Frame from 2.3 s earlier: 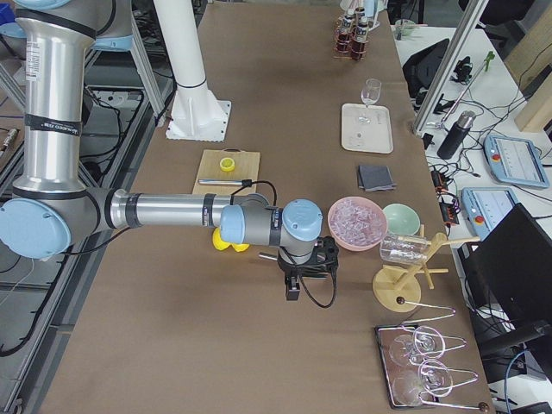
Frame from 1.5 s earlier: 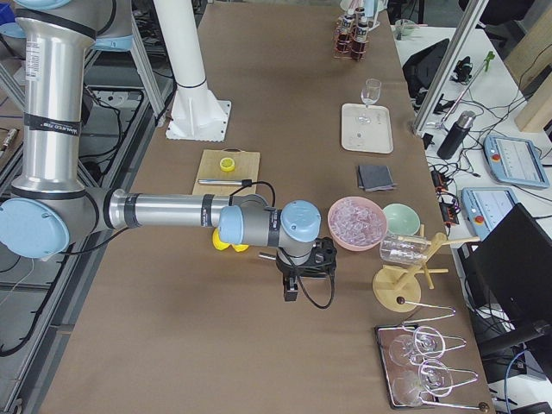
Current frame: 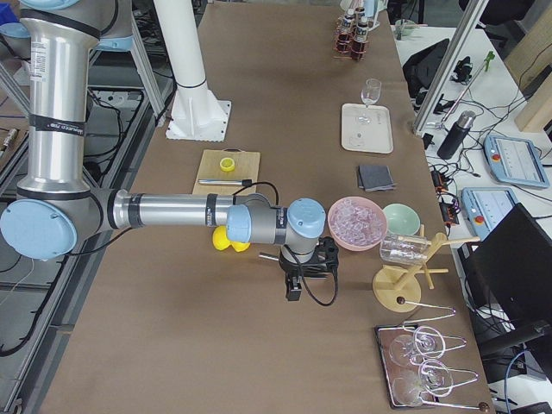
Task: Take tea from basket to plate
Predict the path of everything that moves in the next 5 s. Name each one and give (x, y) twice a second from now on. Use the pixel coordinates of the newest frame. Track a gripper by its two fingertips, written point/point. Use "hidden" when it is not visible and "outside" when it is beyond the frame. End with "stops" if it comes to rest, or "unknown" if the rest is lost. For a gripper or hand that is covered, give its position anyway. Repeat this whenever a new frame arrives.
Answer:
tea bottle with white cap: (360, 39) (360, 39) (360, 39) (360, 39) (359, 38) (359, 38) (357, 35) (354, 35) (350, 37) (340, 56) (327, 82)
copper wire basket: (351, 38) (351, 38) (351, 38) (351, 38) (351, 38) (351, 37) (348, 35) (344, 33) (340, 34) (329, 52) (314, 77)
tea bottle with white cap: (345, 32) (345, 32) (345, 32) (345, 32) (345, 31) (344, 31) (342, 28) (337, 26) (332, 26) (320, 44) (305, 70)
tea bottle with white cap: (356, 28) (356, 28) (356, 28) (356, 28) (356, 27) (356, 27) (356, 24) (353, 21) (350, 21) (340, 38) (327, 63)
robot's left gripper: outside outside outside outside outside outside outside outside outside (345, 4)/(340, 5) (330, 33)/(324, 34)
robot's right gripper: (286, 266)/(289, 295) (287, 264)/(291, 293) (289, 267)/(291, 297) (297, 250)/(302, 279) (299, 226)/(309, 252) (311, 193)/(326, 215) (310, 184)/(326, 205) (318, 166)/(336, 184) (323, 148)/(342, 165) (325, 136)/(345, 153) (324, 125)/(343, 142)

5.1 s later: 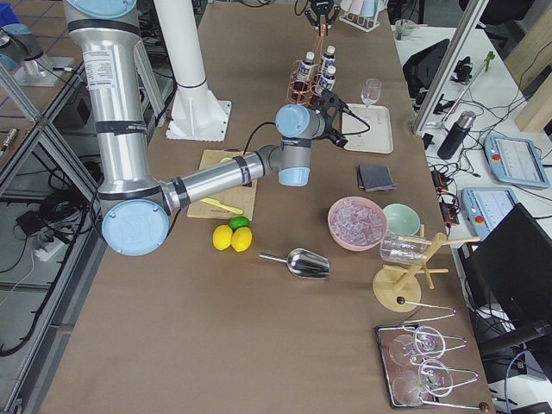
tea bottle with white cap: (324, 87) (310, 101) (297, 113) (297, 115) (297, 117) (298, 118) (298, 118) (298, 117) (300, 116) (302, 114) (303, 111)
copper wire basket: (311, 81) (298, 96) (286, 109) (287, 110) stops
tea bottle with white cap: (303, 74) (289, 88) (277, 99) stops
tea bottle with white cap: (325, 67) (312, 80) (300, 91) stops
robot's left gripper: (326, 38)/(320, 38) (304, 58)/(298, 58) (298, 66)/(292, 66) stops
robot's right gripper: (323, 122)/(343, 139) (319, 111)/(337, 125) (313, 104)/(330, 117) (307, 98)/(323, 112) (301, 98)/(316, 112) (298, 92)/(313, 106) (299, 92)/(313, 104) (298, 93)/(313, 105) (301, 95)/(314, 106) (307, 96)/(313, 100) (308, 89)/(314, 93)

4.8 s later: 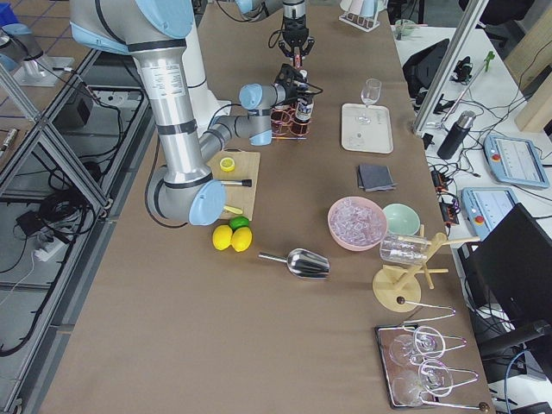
tea bottle with white cap: (303, 113) (304, 108) (314, 108) (329, 110) (344, 111) (354, 114) (363, 116) (369, 119) (366, 122) stops
copper wire basket: (290, 112) (290, 112) (290, 112) (290, 112) (290, 112) (298, 99) (306, 87) (320, 70) (338, 47) (337, 30) (339, 20)
tea bottle with white cap: (280, 102) (280, 102) (280, 102) (280, 102) (280, 102) (289, 90) (298, 78) (312, 62) (329, 40) (329, 24) (330, 15)
tea bottle with white cap: (301, 93) (301, 93) hidden hidden hidden hidden hidden (333, 55) (348, 33) (348, 18) (348, 9)
robot's left gripper: (300, 68)/(294, 69) (300, 69)/(294, 69) (300, 68)/(294, 69) (300, 68)/(294, 69) (300, 68)/(294, 68) (301, 66)/(296, 67) (313, 51)/(308, 52) (331, 26)/(325, 27) (345, 1)/(340, 1) outside outside
robot's right gripper: (308, 92)/(313, 96) (310, 82)/(316, 85) (321, 71)/(327, 75) (331, 64)/(338, 67) (347, 77)/(353, 81) (364, 89)/(370, 93) (380, 90)/(386, 94) (377, 94)/(382, 98) (374, 98)/(378, 103) (368, 94)/(378, 103) (364, 92)/(377, 104)

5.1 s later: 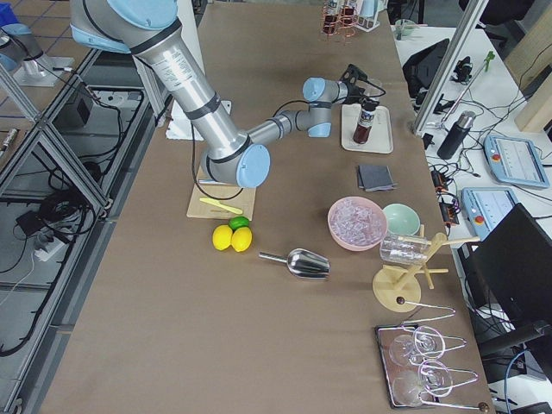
copper wire basket: (339, 18) (339, 21) (340, 24) (342, 29) (342, 31) stops
tea bottle with white cap: (330, 13) (331, 16) (333, 19) (334, 24) (335, 26) stops
tea bottle with white cap: (348, 8) (348, 11) (349, 15) (350, 20) (351, 23) stops
robot's right gripper: (364, 92)/(377, 104) (355, 84)/(369, 96) (331, 102)/(342, 118) (318, 169)/(320, 187) (323, 193)/(326, 213) (309, 233)/(313, 261) (289, 264)/(289, 296) (288, 266)/(288, 297) (289, 262)/(290, 292) (296, 254)/(298, 284) (293, 256)/(294, 286)

